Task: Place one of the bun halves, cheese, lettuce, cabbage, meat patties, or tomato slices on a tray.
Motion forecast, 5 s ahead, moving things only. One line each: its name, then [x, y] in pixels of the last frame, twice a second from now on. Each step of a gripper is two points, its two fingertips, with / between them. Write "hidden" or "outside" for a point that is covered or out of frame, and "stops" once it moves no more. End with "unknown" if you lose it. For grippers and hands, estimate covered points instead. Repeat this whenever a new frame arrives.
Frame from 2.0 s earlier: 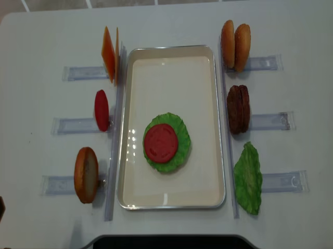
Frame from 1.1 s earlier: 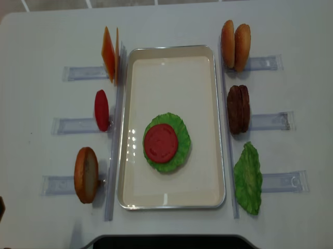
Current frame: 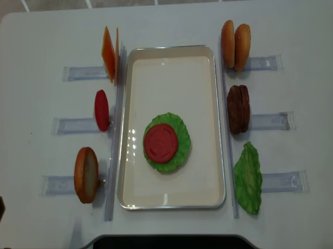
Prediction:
black robot gripper: outside outside outside outside [304, 110]/[317, 109] [251, 98]/[274, 96] [227, 97]/[249, 95] [221, 104]/[243, 102] [224, 105]/[245, 102] [225, 103]/[245, 100] [222, 100]/[240, 96]

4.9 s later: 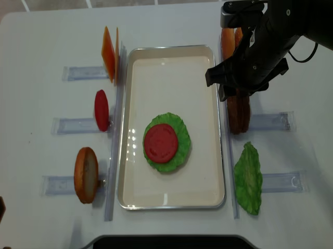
black robot gripper: [222, 100]/[240, 96] [221, 101]/[239, 97] [222, 103]/[239, 99] [223, 107]/[240, 103] [222, 107]/[240, 103] [222, 107]/[240, 103] [222, 107]/[240, 102] [222, 107]/[240, 102] [223, 108]/[240, 104] [223, 109]/[241, 105] [221, 111]/[239, 106]

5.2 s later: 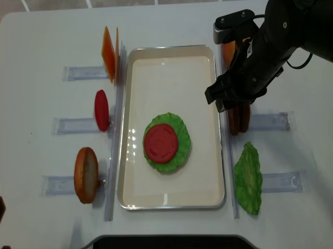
brown meat patty: [233, 111] [234, 111] [232, 110] [232, 110] [231, 110] [231, 110] [231, 110] [232, 110] [235, 108] [234, 102] [241, 122]
black robot gripper: [220, 112]/[238, 107] [221, 112]/[238, 107] [222, 120]/[238, 117] [221, 120]/[237, 117] [219, 110]/[235, 109] [219, 108]/[235, 107] [219, 115]/[235, 114] [221, 116]/[236, 114] [230, 110]/[238, 109] [231, 101]/[240, 101] [238, 120]/[246, 121]

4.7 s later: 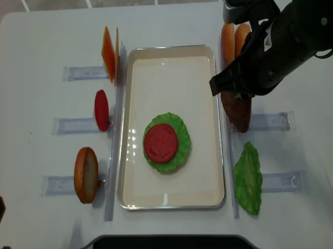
brown meat patty: [234, 99] [246, 139] [219, 155] [178, 151] [159, 143] [160, 141] [160, 143] [159, 142] [159, 140] [161, 139] [163, 139]
black robot gripper: [232, 97]/[241, 98] [242, 139]/[250, 140] [217, 157]/[219, 154] [179, 152]/[177, 147] [162, 142]/[159, 139] [162, 139]/[160, 136] [162, 141]/[160, 139] [160, 140]/[158, 137] [161, 138]/[158, 135] [163, 138]/[157, 135] [165, 137]/[154, 133]

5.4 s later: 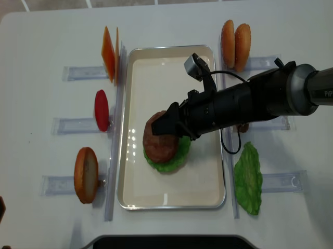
black robot gripper: [163, 133]/[153, 128] [167, 129]/[157, 123] [171, 126]/[162, 118] [206, 120]/[195, 113] outside outside outside outside outside outside outside

